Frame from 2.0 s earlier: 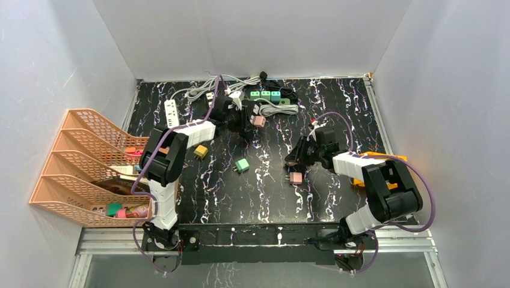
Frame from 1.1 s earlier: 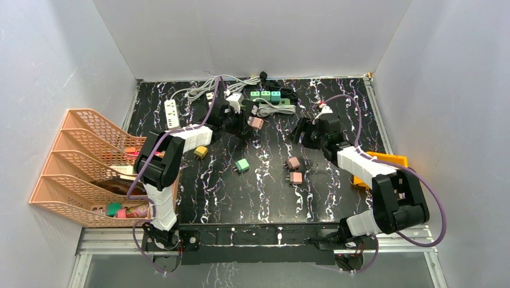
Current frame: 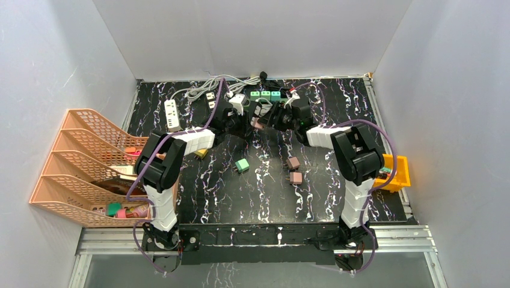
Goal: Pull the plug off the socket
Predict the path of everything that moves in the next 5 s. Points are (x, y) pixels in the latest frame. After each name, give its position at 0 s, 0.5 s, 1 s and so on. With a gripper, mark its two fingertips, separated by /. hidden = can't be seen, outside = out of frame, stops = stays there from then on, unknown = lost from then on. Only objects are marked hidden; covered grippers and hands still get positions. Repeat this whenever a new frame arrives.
pink plug: (258, 123) (264, 123) (280, 128) (294, 143) (292, 151) stops
black power strip: (253, 122) (255, 118) (254, 112) (251, 109) (259, 110) (263, 106) (273, 87) (312, 76) (313, 105) (312, 115) (312, 115)
robot's left gripper: (249, 127)/(253, 128) (251, 126)/(255, 127) (250, 125)/(254, 126) (242, 116)/(247, 116) (252, 117)/(257, 118) (255, 117)/(260, 118) (259, 112)/(263, 114) (278, 76)/(282, 79) (310, 94)/(313, 96) (309, 113)/(315, 118) (299, 103)/(311, 115)
robot's right gripper: (259, 120)/(268, 123) (255, 116)/(261, 118) (259, 117)/(263, 118) (293, 112)/(296, 114) (290, 143)/(294, 145) (287, 144)/(291, 146) (290, 136)/(306, 142) (311, 119)/(329, 126) (318, 118)/(337, 125) (315, 121)/(334, 128) (317, 121)/(336, 130)

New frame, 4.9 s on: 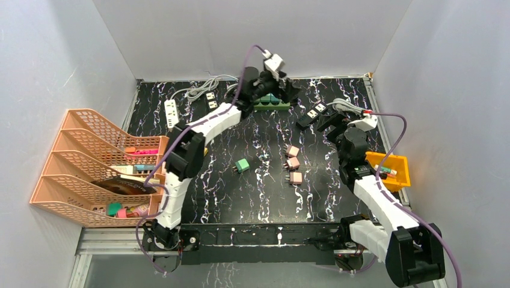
green power strip: (262, 104) (262, 104) (263, 104) (264, 104) (264, 104) (265, 104) (266, 104) (275, 107) (274, 108) (270, 110) (270, 112)
green plug: hidden (255, 95) (257, 95) (257, 95) (257, 95) (257, 96) (258, 97) (267, 103) (267, 105) stops
green plug: (265, 95) (265, 95) (266, 95) (267, 95) (267, 95) (268, 96) (269, 96) (277, 99) (276, 101) (273, 103) (273, 104)
teal plug: (276, 95) (276, 95) (277, 96) (277, 96) (277, 96) (277, 96) (278, 96) (286, 96) hidden hidden hidden
robot's left gripper: (286, 74)/(300, 88) (236, 77)/(250, 87) (249, 95)/(257, 105) (251, 94)/(260, 104) (242, 94)/(251, 103) (244, 96)/(252, 106) (247, 102)/(254, 112) (257, 112)/(260, 118) (256, 115)/(259, 122) stops
robot's right gripper: (322, 116)/(340, 126) (305, 119)/(322, 128) (297, 118)/(315, 126) (294, 119)/(312, 126) (293, 119)/(311, 125) (293, 120)/(311, 126) (292, 120)/(310, 126) (287, 117)/(306, 122) (267, 93)/(283, 102) (260, 97)/(272, 110) (260, 102)/(272, 114)

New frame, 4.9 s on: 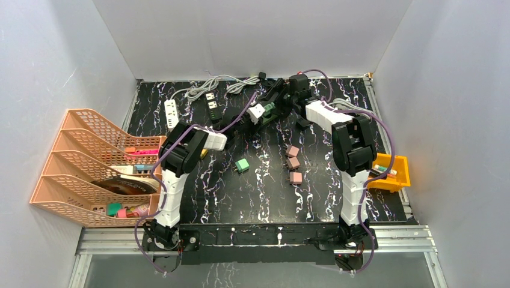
green power strip: (270, 112) (270, 113) (270, 114) (271, 108) (271, 103) (269, 103) (269, 103) (271, 103) (276, 103) (281, 101) (270, 99)
green plug: (268, 108) hidden hidden (269, 105) (267, 105) (266, 106) (264, 107) (263, 108) hidden hidden (282, 123)
green plug: (273, 104) hidden hidden (277, 99) (275, 99) (273, 99) hidden hidden hidden (285, 99) (276, 93)
robot's right gripper: (259, 98)/(271, 111) (261, 106)/(274, 118) (264, 113)/(270, 118) (265, 115)/(270, 120) (271, 112)/(273, 114) (272, 109)/(279, 116) (265, 104)/(274, 113) (262, 106)/(267, 111) (263, 106)/(268, 110) (275, 108)/(279, 112) (280, 109)/(285, 113)

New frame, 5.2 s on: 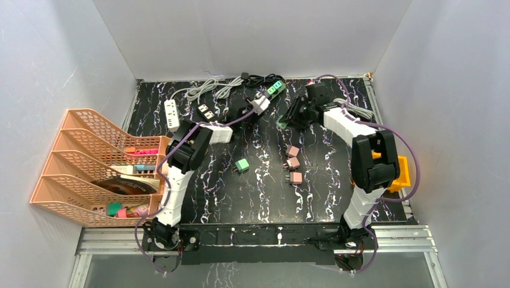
green plug: (282, 123) (255, 138) (237, 151) (246, 150) stops
green plug: (272, 91) (266, 93) (261, 96) (263, 98) (265, 102) hidden hidden hidden hidden hidden hidden
robot's left gripper: (250, 106)/(255, 112) (245, 110)/(250, 116) (244, 111)/(248, 117) (242, 113)/(247, 118) (247, 116)/(252, 122) (247, 115)/(252, 122) (248, 113)/(253, 120) (253, 107)/(258, 114) (254, 108)/(260, 114) stops
robot's right gripper: (279, 121)/(284, 124) (248, 147)/(253, 147) (236, 152)/(241, 151) (264, 118)/(274, 120) (264, 96)/(275, 102) (262, 103)/(273, 110) (264, 103)/(269, 107) (269, 96)/(275, 100) (270, 97)/(276, 100) (274, 100)/(280, 103) (275, 101)/(281, 104)

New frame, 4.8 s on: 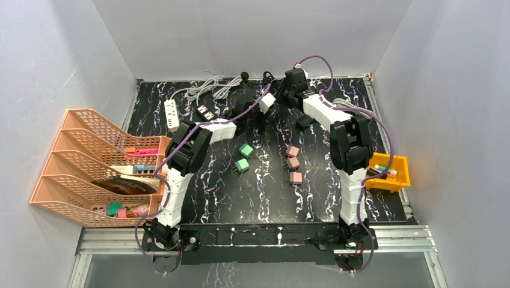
green power strip: (272, 99) (273, 100) (273, 100) (252, 90) (250, 89) (248, 93) (243, 90) (238, 87) stops
green plug: hidden hidden hidden (263, 101) (257, 94) (257, 94) (255, 93) (253, 92) (251, 93) (256, 106) (244, 134)
teal plug: hidden hidden (282, 91) (258, 79) (255, 79) (252, 81) (247, 77) (242, 73) stops
robot's left gripper: (256, 110)/(262, 116) (257, 111)/(262, 117) (257, 111)/(263, 117) (229, 104)/(236, 109) (229, 104)/(236, 109) (229, 106)/(235, 111) (225, 102)/(232, 106) stops
robot's right gripper: (274, 100)/(280, 103) (276, 102)/(283, 105) (278, 102)/(284, 106) (306, 106)/(306, 106) (287, 127)/(287, 127) (268, 126)/(274, 127) (260, 98)/(276, 96) (253, 97)/(267, 90) (247, 97)/(257, 88) (249, 99)/(256, 93) (251, 117)/(260, 112)

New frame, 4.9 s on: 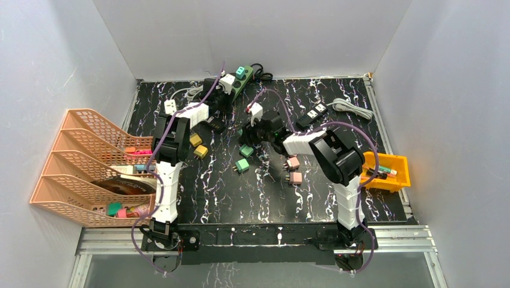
green power strip: (237, 86) (237, 86) (240, 90) (244, 93) (244, 95) (247, 93) (247, 94) (250, 95) (253, 91) (256, 88) (259, 88)
green plug: (243, 133) (250, 144) stops
teal plug: (241, 72) (241, 72) (245, 78) (249, 82) (250, 87) hidden hidden hidden hidden hidden (272, 85)
robot's left gripper: (222, 101)/(229, 105) (222, 101)/(229, 105) (222, 105)/(229, 110) (225, 107)/(231, 112) (226, 106)/(232, 112) (229, 106)/(234, 112) (229, 108)/(234, 113) (232, 105)/(237, 111) (234, 97)/(238, 103) (238, 95)/(242, 101) (239, 95)/(243, 101)
robot's right gripper: (241, 137)/(249, 131) (244, 149)/(258, 140) (250, 95)/(269, 91) (254, 75)/(270, 78) (248, 82)/(263, 87) (250, 88)/(256, 90) (251, 88)/(258, 91) (256, 90)/(261, 93) (262, 89)/(268, 92) (266, 90)/(273, 92) (270, 92)/(276, 95)

